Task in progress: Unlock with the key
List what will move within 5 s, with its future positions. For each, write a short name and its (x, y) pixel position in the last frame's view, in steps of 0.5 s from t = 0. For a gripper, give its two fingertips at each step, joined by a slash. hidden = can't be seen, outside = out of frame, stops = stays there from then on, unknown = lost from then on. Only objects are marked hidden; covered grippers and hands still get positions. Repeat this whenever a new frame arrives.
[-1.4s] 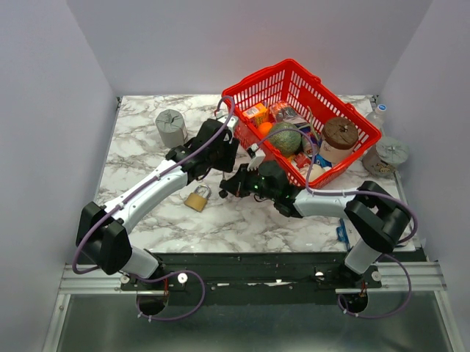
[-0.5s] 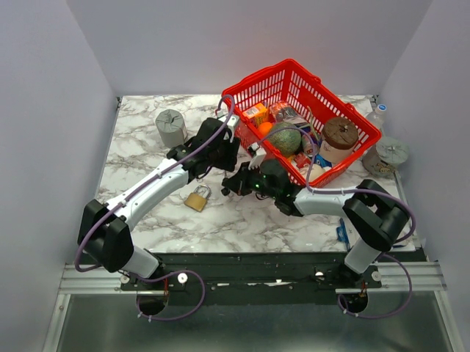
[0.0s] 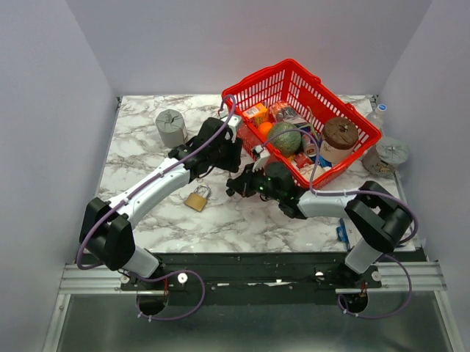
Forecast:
black padlock: hidden hidden hidden hidden hidden hidden hidden (228, 197) (226, 203) (228, 208) (232, 209)
black-headed keys on a ring: (230, 186) (231, 185) (233, 184) (234, 182) (231, 180) (236, 207) (251, 225) (277, 207) stops
robot's left gripper: (226, 158)/(240, 163) (229, 157)/(242, 161) (229, 157)/(243, 161) (229, 156)/(242, 160) (224, 153)/(238, 155) (218, 174)/(232, 173) (211, 183)/(225, 182) (220, 190)/(234, 193) (216, 193)/(228, 198) (222, 204)/(236, 208) (225, 205)/(240, 208)
robot's right gripper: (229, 182)/(229, 182) (232, 180)/(232, 180) (232, 179)/(232, 179) (232, 177)/(232, 177) (230, 176)/(230, 176) (233, 216)/(233, 216) (250, 219)/(250, 219) (276, 200)/(276, 200) (279, 202)/(279, 202) stops

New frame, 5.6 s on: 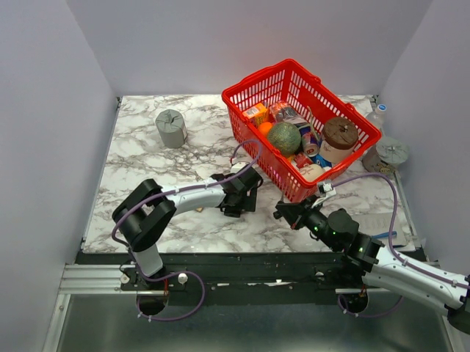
black-headed keys on a ring: (278, 209) (278, 209) (278, 209) (258, 217) (232, 235) (219, 230) (213, 230) stops
robot's left gripper: (227, 206)/(249, 208) (223, 209)/(246, 211) (226, 210)/(241, 211) (218, 216)/(233, 217) (206, 205)/(222, 204) stops
robot's right gripper: (278, 204)/(278, 204) (278, 205)/(278, 205) (277, 205)/(277, 205) (253, 220)/(253, 220) (229, 235)/(229, 235) (216, 230)/(216, 230) (211, 229)/(211, 229) (212, 227)/(212, 227) stops

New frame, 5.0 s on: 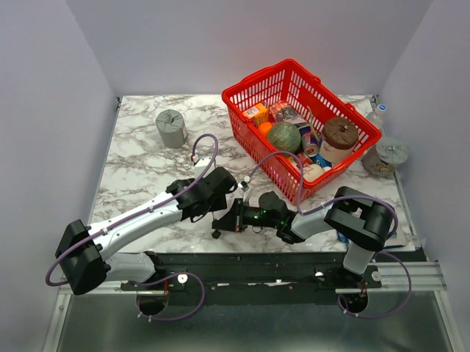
black-headed keys on a ring: (215, 227) (214, 226) (215, 225) (216, 223) (215, 221) (215, 218) (213, 215) (215, 214) (217, 213) (217, 210) (218, 206)
robot's left gripper: (205, 203)/(221, 201) (205, 203)/(221, 201) (205, 202)/(220, 200) (206, 200)/(221, 198) (206, 200)/(222, 198) (205, 196)/(221, 194) (204, 194)/(220, 191) (206, 193)/(221, 190) (208, 192)/(223, 188) stops
robot's right gripper: (213, 225)/(213, 225) (213, 225)/(213, 225) (213, 223)/(213, 223) (214, 221)/(214, 221) (214, 220)/(214, 220) (212, 215)/(212, 215) (211, 211)/(211, 211) (212, 209)/(212, 209) (215, 207)/(215, 207) (214, 204)/(214, 204) (215, 199)/(215, 199)

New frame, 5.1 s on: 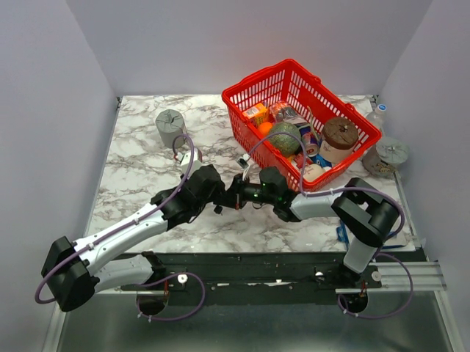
black padlock: hidden (218, 173) (218, 173) (218, 174) (221, 172) (224, 167) (225, 161) (227, 161) stops
black-headed keys on a ring: (218, 205) (221, 199) (223, 201) (224, 202) (226, 201) (229, 194) (230, 188) stops
robot's left gripper: (210, 190)/(224, 186) (214, 182)/(228, 180) (216, 181)/(230, 181) (217, 184)/(230, 186) (218, 184)/(230, 187) (221, 183)/(238, 186) (222, 186)/(243, 189) (214, 165)/(238, 167) (220, 166)/(240, 167) (223, 167)/(240, 167) (227, 168)/(242, 169)
robot's right gripper: (215, 199)/(215, 199) (218, 193)/(218, 193) (219, 194)/(219, 194) (220, 196)/(220, 196) (222, 194)/(222, 194) (225, 189)/(225, 189) (225, 181)/(225, 181) stops

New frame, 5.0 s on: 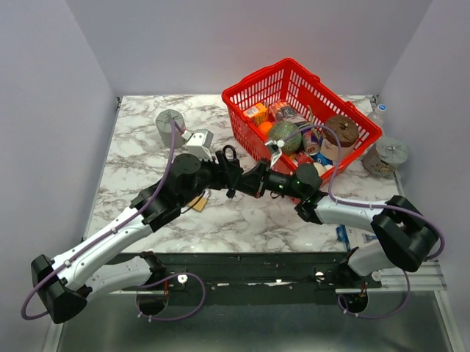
black padlock: (231, 160) (228, 158) (222, 158) (231, 174) (230, 180) (229, 181) (228, 181) (225, 176) (221, 168) stops
black-headed keys on a ring: (231, 189) (228, 191) (218, 190) hidden (220, 204) (218, 205) (222, 205) (226, 202) (222, 198) (223, 201) (222, 202)
robot's left gripper: (228, 168)/(242, 169) (231, 171)/(244, 175) (219, 168)/(233, 169) (226, 178)/(237, 188) (224, 183)/(233, 195) (225, 183)/(234, 195) (230, 185)/(237, 197) (225, 180)/(233, 191) stops
robot's right gripper: (228, 183)/(228, 183) (230, 186)/(230, 186) (243, 191)/(244, 178) (247, 185)/(255, 169) (235, 179)/(245, 166) (235, 169)/(248, 160) (227, 170)/(235, 161) (225, 171)/(234, 158) (231, 163)/(239, 156) (222, 157)/(230, 152) (212, 159)/(221, 153)

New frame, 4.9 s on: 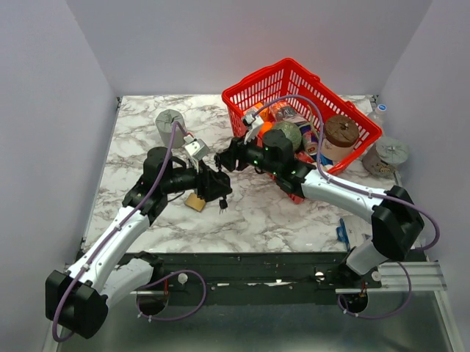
black padlock: (221, 170) (213, 169) (188, 170) (169, 169) (154, 168) (144, 168) stops
black-headed keys on a ring: (223, 202) (218, 199) (188, 192) (169, 189) (156, 188) (147, 187) stops
robot's left gripper: (225, 178)/(232, 188) (220, 176)/(229, 185) (183, 169)/(197, 173) (151, 179)/(166, 178) (143, 177)/(157, 175) (138, 171)/(152, 171) (135, 170)/(157, 170) (133, 146)/(159, 147) (141, 146)/(166, 143) (139, 139)/(165, 136) (142, 139)/(168, 136)
robot's right gripper: (214, 158)/(223, 153) (210, 159)/(223, 152) (231, 155)/(248, 145) (252, 163)/(269, 153) (256, 168)/(272, 156) (252, 172)/(269, 160) (250, 175)/(266, 162) (251, 178)/(266, 164) (213, 178)/(227, 161) (192, 182)/(205, 170) (189, 180)/(200, 172)

